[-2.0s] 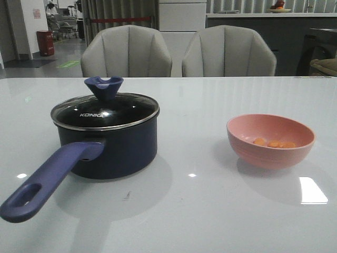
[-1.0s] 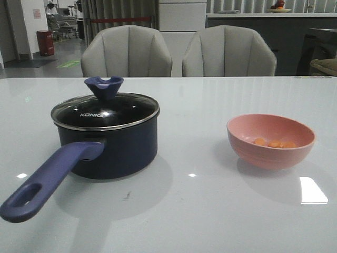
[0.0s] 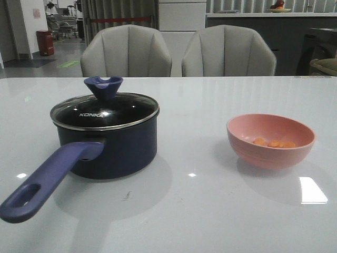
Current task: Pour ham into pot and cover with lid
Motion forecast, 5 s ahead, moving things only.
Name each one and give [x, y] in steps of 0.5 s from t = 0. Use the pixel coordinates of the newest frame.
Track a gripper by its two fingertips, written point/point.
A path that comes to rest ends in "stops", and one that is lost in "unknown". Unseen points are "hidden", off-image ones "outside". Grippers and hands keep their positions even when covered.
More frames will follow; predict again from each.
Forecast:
glass lid with blue knob: [105, 109] [105, 109] [105, 109] [105, 109] [105, 109] [105, 109] [105, 109] [105, 109] [105, 106] [109, 94] [83, 74]
left gripper: outside outside outside [9, 41]/[64, 39] [58, 56]/[109, 55] [76, 79]/[126, 79] [80, 90]/[131, 89] [83, 90]/[130, 89] [86, 88]/[130, 86] [88, 76]/[132, 73] [63, 55]/[107, 54]

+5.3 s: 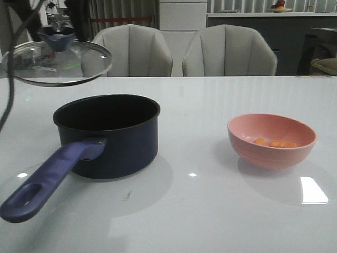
glass lid with blue knob: [57, 61] [37, 92] [17, 123] [0, 149] [0, 151] stops
left gripper: [38, 40]/[83, 40] [24, 58]/[54, 57] [11, 76]/[26, 75] [0, 91]/[3, 89] outside outside outside outside outside outside outside

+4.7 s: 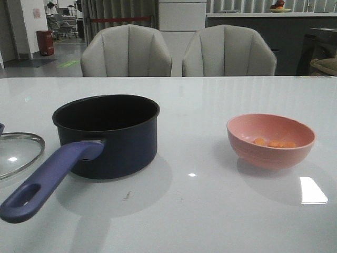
pink bowl: [271, 141] [271, 141] [271, 141] [268, 134] [265, 126] [262, 118] [179, 77] [105, 45] [101, 43] [96, 32] [95, 35]
orange ham slices: [274, 145] [274, 145] [274, 145] [272, 138] [268, 130] [265, 122] [181, 87] [107, 62] [105, 66] [105, 62] [112, 75]
right gripper: outside outside [321, 91]/[336, 92] [311, 98]/[326, 99] [299, 106]/[314, 106] [287, 113]/[301, 113] [206, 76]/[218, 76] [133, 44]/[144, 45] [124, 46]/[134, 50] [113, 43]/[122, 51] [114, 55]/[124, 63]

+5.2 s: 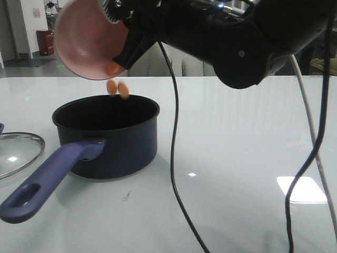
pink bowl: [95, 38] [104, 37] [120, 34] [247, 42] [292, 111] [291, 139] [290, 144] stops
right gripper: [116, 61]/[126, 68] [130, 51]/[142, 55] [149, 35]/[161, 35] [270, 45]/[284, 46] [318, 115]/[330, 115] [306, 136]/[331, 134] [303, 112]/[331, 110] [304, 52]/[331, 51] outside outside outside

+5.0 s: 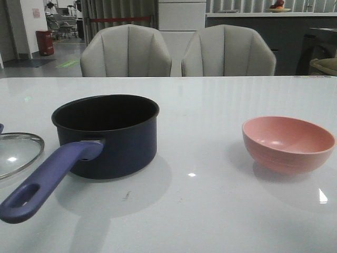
glass lid with blue knob: [0, 153] [0, 153] [0, 153] [0, 153] [0, 153] [0, 153] [0, 151] [0, 149] [4, 142] [23, 113] [43, 83]
left gripper: outside outside outside outside [0, 119]/[17, 119] [0, 132]/[17, 132] [0, 136]/[16, 136] [0, 135]/[12, 135] [2, 128]/[16, 128] [11, 99]/[38, 98] [20, 70]/[59, 69]

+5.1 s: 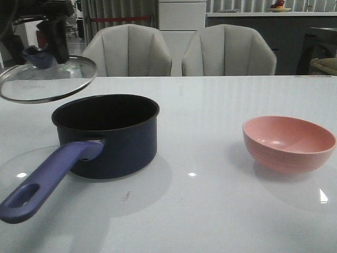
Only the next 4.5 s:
glass lid with blue knob: [47, 77] [90, 81] [98, 89] [104, 97] [101, 99] [103, 105] [104, 107] stops
left gripper: [22, 63]/[63, 62] [66, 66]/[107, 67] [75, 74]/[115, 75] [80, 81]/[121, 82] [78, 82]/[119, 84] [81, 84]/[122, 85] [80, 61]/[122, 62] [79, 43]/[122, 43] outside outside

